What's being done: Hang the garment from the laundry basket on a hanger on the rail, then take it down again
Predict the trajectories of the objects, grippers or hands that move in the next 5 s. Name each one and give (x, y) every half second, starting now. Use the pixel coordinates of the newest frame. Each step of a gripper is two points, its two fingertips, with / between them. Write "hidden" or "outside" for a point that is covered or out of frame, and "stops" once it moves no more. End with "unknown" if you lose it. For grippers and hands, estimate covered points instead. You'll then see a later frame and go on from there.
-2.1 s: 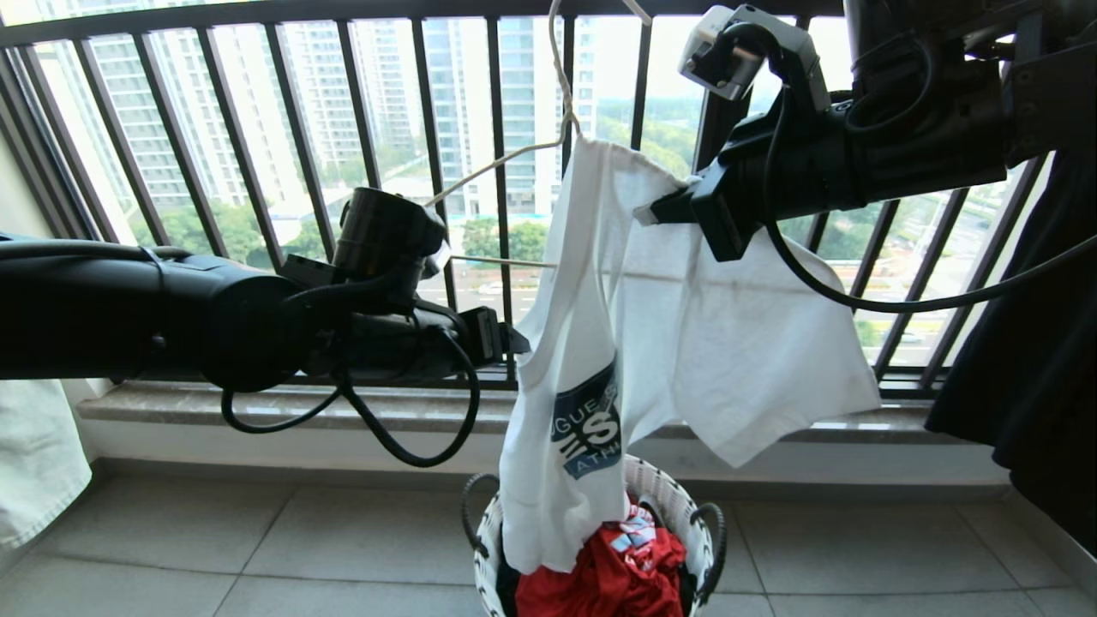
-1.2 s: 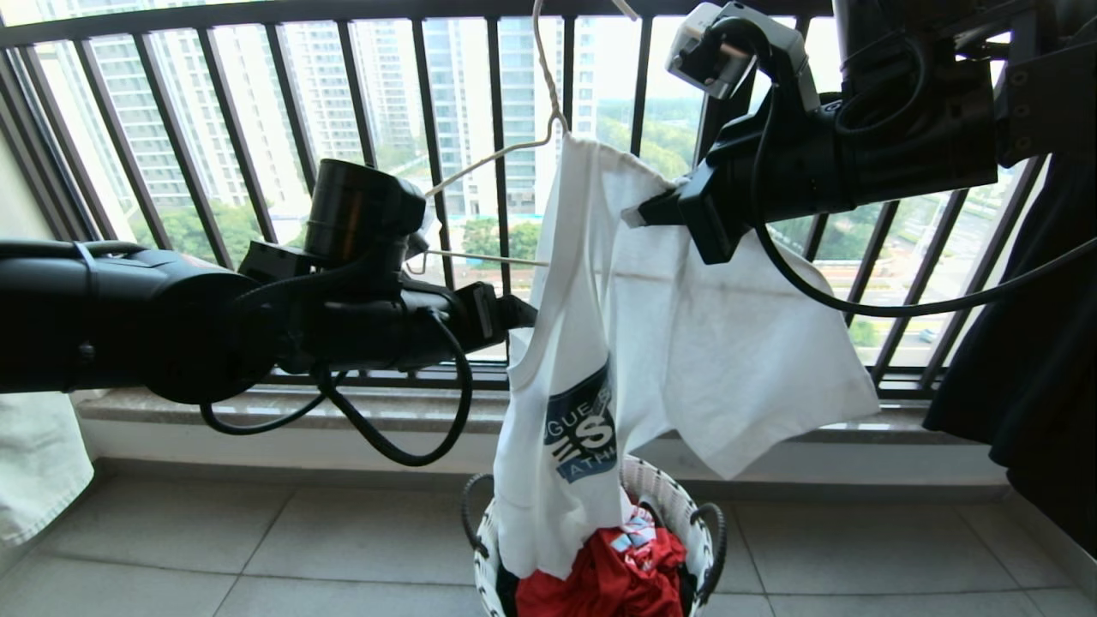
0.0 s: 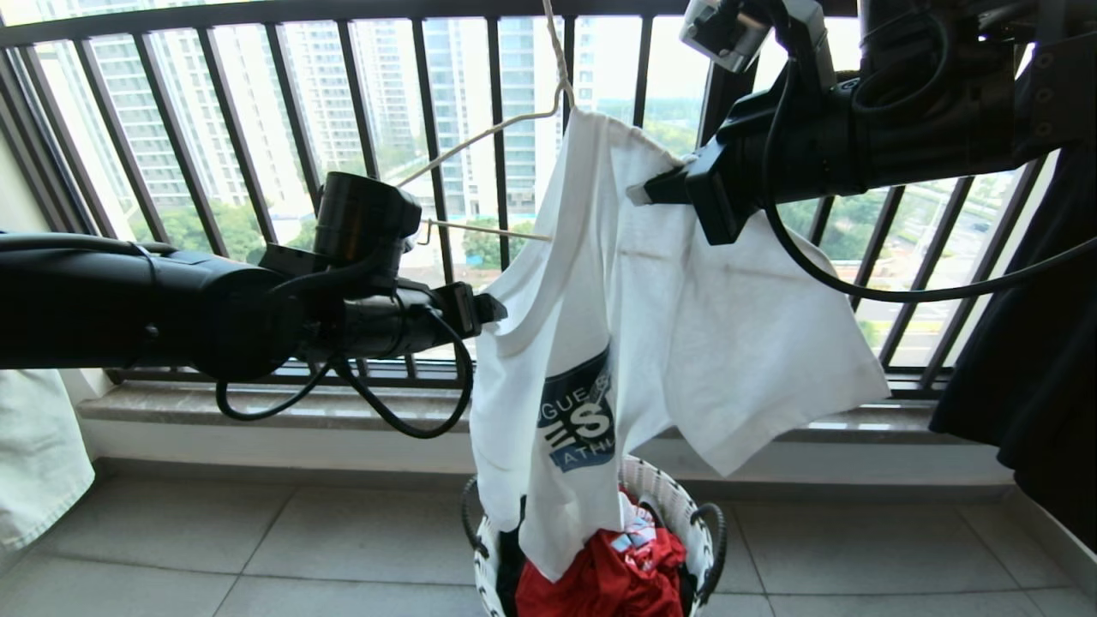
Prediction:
white printed T-shirt: (651, 334) (650, 334) (658, 327) (665, 327) (657, 332) (647, 338) (614, 374) (604, 385) (599, 380) (605, 375) (616, 384)
thin beige wire hanger: (583, 178) (588, 178) (624, 182) (642, 193) (647, 201) (649, 212) (620, 260) (604, 283) (603, 278) (609, 272) (615, 286)
robot's left gripper: (430, 330)/(506, 308) (438, 326)/(488, 311) (452, 318)/(455, 317) (428, 308)/(431, 307) (416, 303)/(419, 302) (388, 282)/(391, 281) (384, 271)/(387, 269) (410, 238)/(413, 237) (425, 207)/(429, 206) (449, 195)/(452, 195) (513, 181)/(516, 181)
robot's right gripper: (637, 194)/(641, 190) (642, 195)/(645, 190) (679, 188)/(683, 184) (700, 195)/(704, 191) (716, 194)/(721, 190) (714, 218)/(718, 214) (680, 264)/(683, 260) (653, 286)/(656, 283) (650, 290)/(653, 287) (642, 284)/(645, 282) (643, 315)/(647, 314)

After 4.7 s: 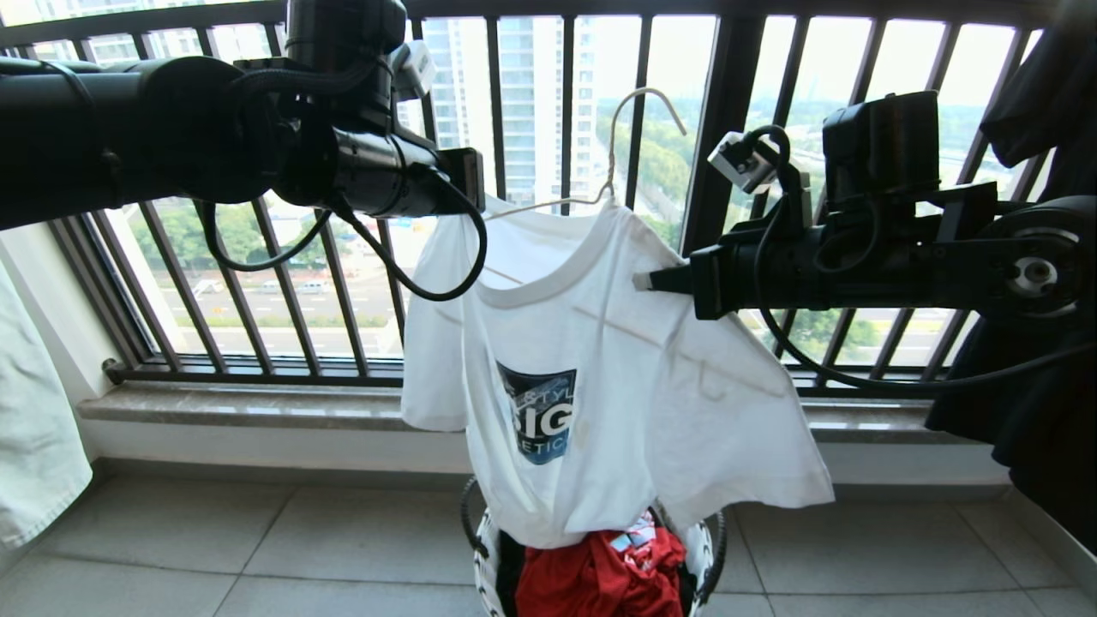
white printed T-shirt: (607, 374) (621, 389) (625, 401) (617, 407) (617, 401) (618, 404) (621, 401) stops
thin beige wire hanger: (612, 269) (617, 295) (616, 317) (609, 326) (609, 301) (604, 297) (604, 290) (609, 274) stops
robot's left gripper: (466, 191)/(469, 191) (530, 182)/(533, 182) (478, 190)/(481, 191) (448, 180)/(451, 181) (479, 177)/(483, 178) (488, 168)/(491, 169) (515, 181)/(518, 182) (541, 178)/(545, 178) (555, 176)/(559, 177) (605, 193)/(610, 194) (582, 184)/(634, 198)
robot's right gripper: (641, 285)/(645, 284) (643, 321)/(646, 319) (640, 338)/(642, 337) (632, 348)/(634, 347) (615, 310)/(618, 311) (589, 341)/(592, 341) (602, 307)/(604, 309) (607, 294)/(609, 296) stops

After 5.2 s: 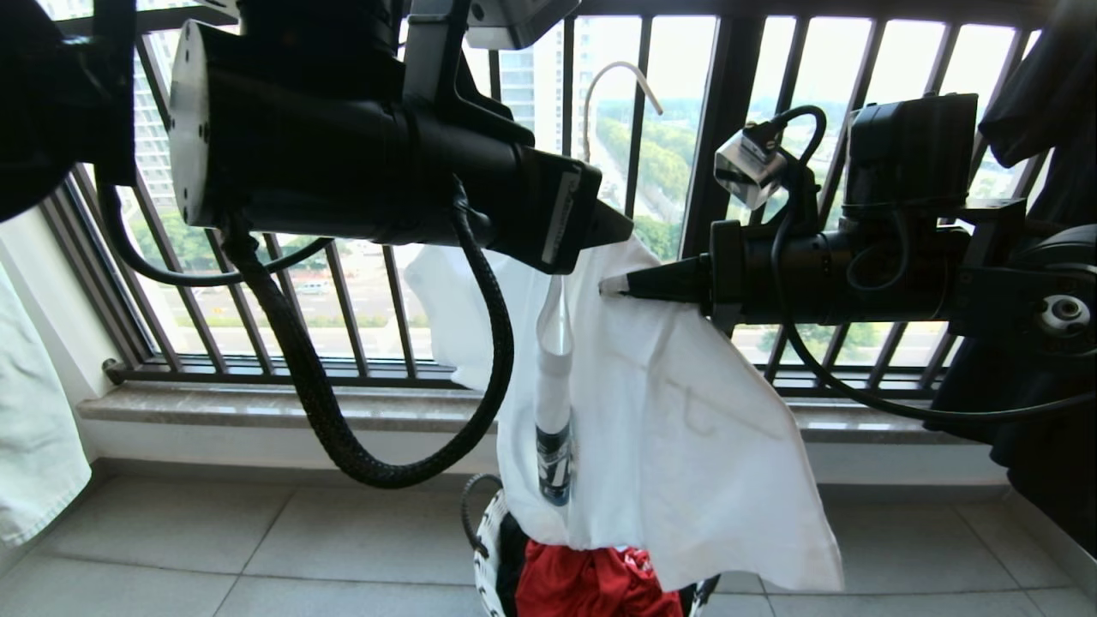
white printed T-shirt: (626, 396) (629, 390) (626, 389) (614, 392) (602, 396) (592, 404) (585, 418) (574, 432) (571, 439) (577, 440) (583, 440)
thin beige wire hanger: (612, 276) (612, 268) (612, 266) (600, 272) (585, 280) (573, 292) (561, 307) (546, 321) stops
robot's left gripper: (562, 194)/(635, 217) (486, 217)/(584, 257) (378, 212)/(432, 239) (355, 210)/(357, 212) (372, 219)/(374, 221) (398, 227)/(408, 247) (413, 237)/(425, 282) (433, 249)/(436, 305) (456, 268)/(457, 326) (473, 279)/(472, 339) (477, 296)/(477, 326)
robot's right gripper: (608, 291)/(610, 293) (612, 285)/(614, 288) (613, 286)/(614, 289) (614, 267)/(615, 269) (597, 296)/(597, 298) (578, 327)/(579, 328) (574, 339)/(574, 340) (563, 354)/(563, 355) stops

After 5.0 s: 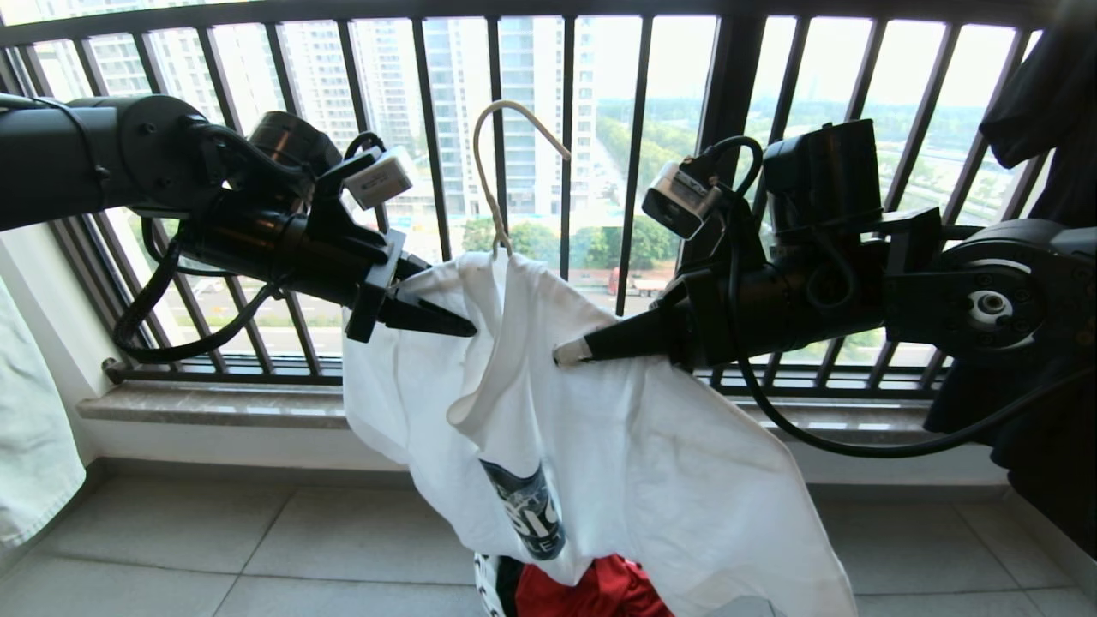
white printed T-shirt: (583, 440) (575, 440) (565, 438) (552, 436) (538, 434) (515, 432) (462, 430) (408, 429) (365, 416) (345, 387) (315, 392)
thin beige wire hanger: (547, 327) (544, 332) (541, 339) (531, 332) (517, 317) (497, 303) (453, 292) (409, 282) (366, 262) (331, 230) (305, 225)
robot's left gripper: (477, 296)/(477, 326) (476, 304)/(476, 312) (476, 302)/(476, 308) (470, 295)/(470, 300) (466, 290)/(466, 295) (453, 281)/(453, 286) (435, 269)/(436, 272) (408, 248)/(409, 250) (336, 263)/(337, 266) (292, 213)/(294, 213) (270, 211)/(271, 211)
robot's right gripper: (559, 357)/(559, 357) (563, 349)/(563, 350) (562, 348)/(566, 349) (573, 319)/(585, 325) (601, 279)/(615, 293) (630, 251)/(647, 269) (670, 222)/(680, 236) (694, 211)/(695, 211) (759, 236)/(760, 237) (779, 292)/(780, 292) (780, 291)/(782, 291)

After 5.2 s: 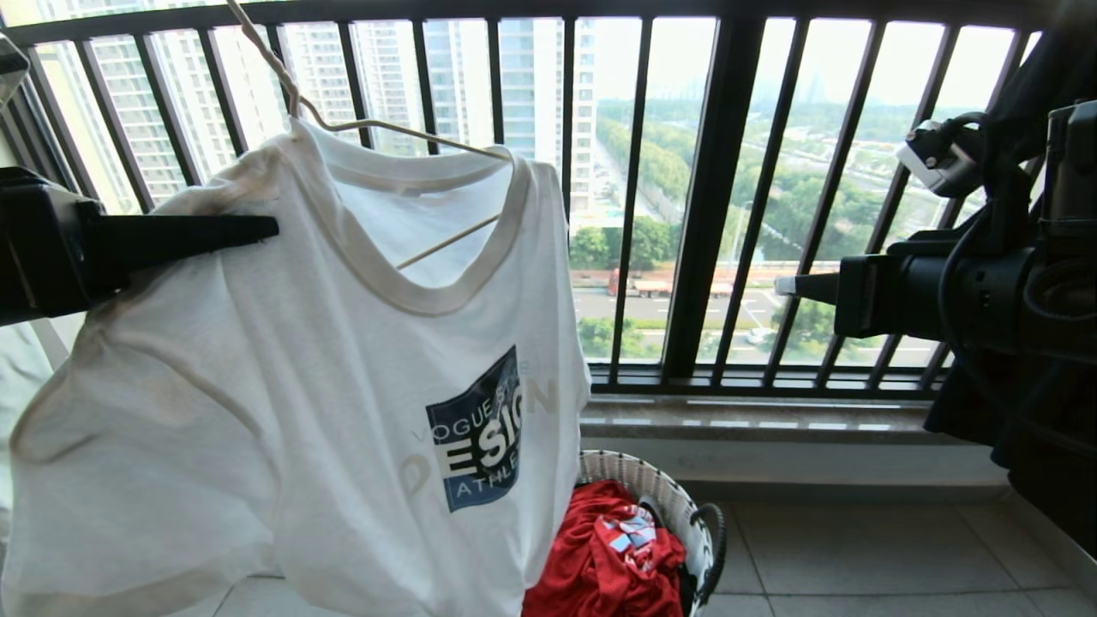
white printed T-shirt: (303, 394) (311, 396) (329, 412) (358, 445) (373, 461) (383, 473) (387, 479) stops
thin beige wire hanger: (295, 223) (303, 232) (320, 256) (345, 297) (355, 325) (362, 343) (365, 349) (367, 352) stops
robot's left gripper: (267, 219)/(267, 218) (257, 226)/(257, 226) (257, 267)/(253, 268) (253, 308)/(246, 311) (238, 339)/(227, 343) (228, 359)/(215, 364) (229, 362)/(216, 368) (231, 366)/(217, 372) (232, 368)/(218, 374) stops
robot's right gripper: (784, 290)/(785, 290) (815, 266)/(817, 266) (835, 254)/(836, 253) (842, 248)/(843, 248) (847, 245)/(849, 245) (848, 246)/(849, 246) (873, 241)/(874, 241) (914, 225)/(915, 225) (920, 222)/(921, 222) (925, 219)/(927, 218) (941, 208)/(942, 208)

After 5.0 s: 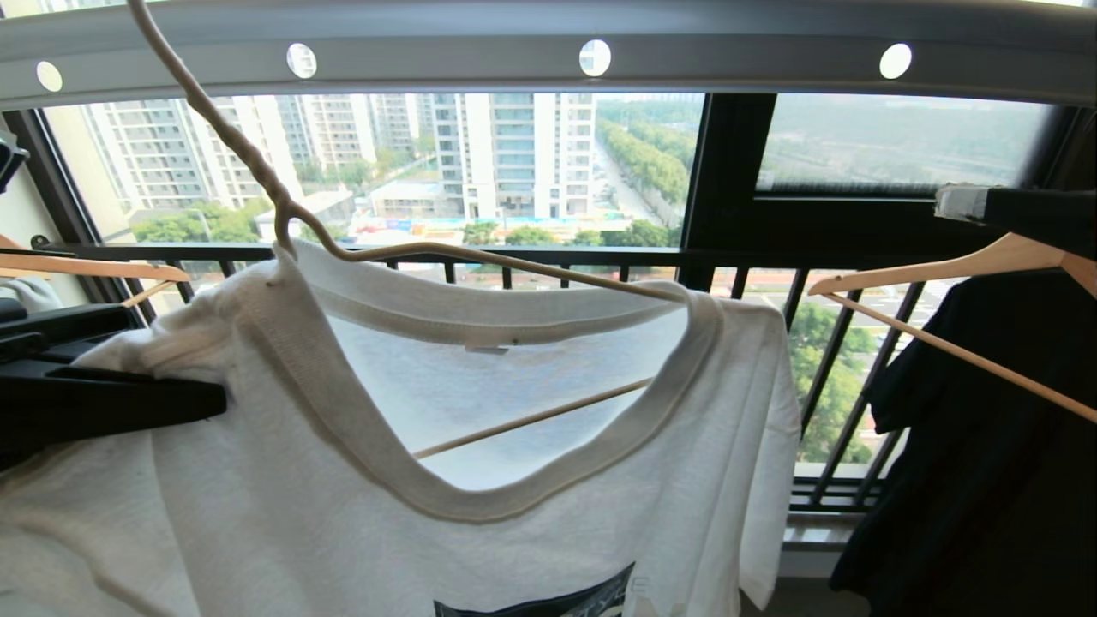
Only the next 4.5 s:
white printed T-shirt: (387, 487) (369, 488) (326, 475) (285, 463) (265, 458) (257, 451) (238, 440) (212, 430) (196, 427) (207, 427)
thin beige wire hanger: (365, 358) (341, 359) (302, 342) (257, 326) (226, 324) (202, 318) (169, 308) (139, 298) (117, 291) (142, 282)
robot's left gripper: (228, 374)/(214, 380) (194, 380)/(180, 388) (205, 372)/(200, 377) (174, 386)/(172, 390) (137, 383)/(136, 386) (101, 389)/(101, 391) (70, 369)/(72, 370) (38, 343)/(42, 342) (28, 353)/(34, 352) (52, 339)/(58, 339)
robot's right gripper: (941, 208)/(942, 208) (964, 192)/(965, 191) (971, 185)/(972, 185) (973, 184)/(974, 184) (968, 196)/(969, 195) (971, 197)/(972, 196) (972, 198)/(973, 197) (971, 200)/(972, 200) (965, 204)/(966, 204) (957, 209)/(958, 209)

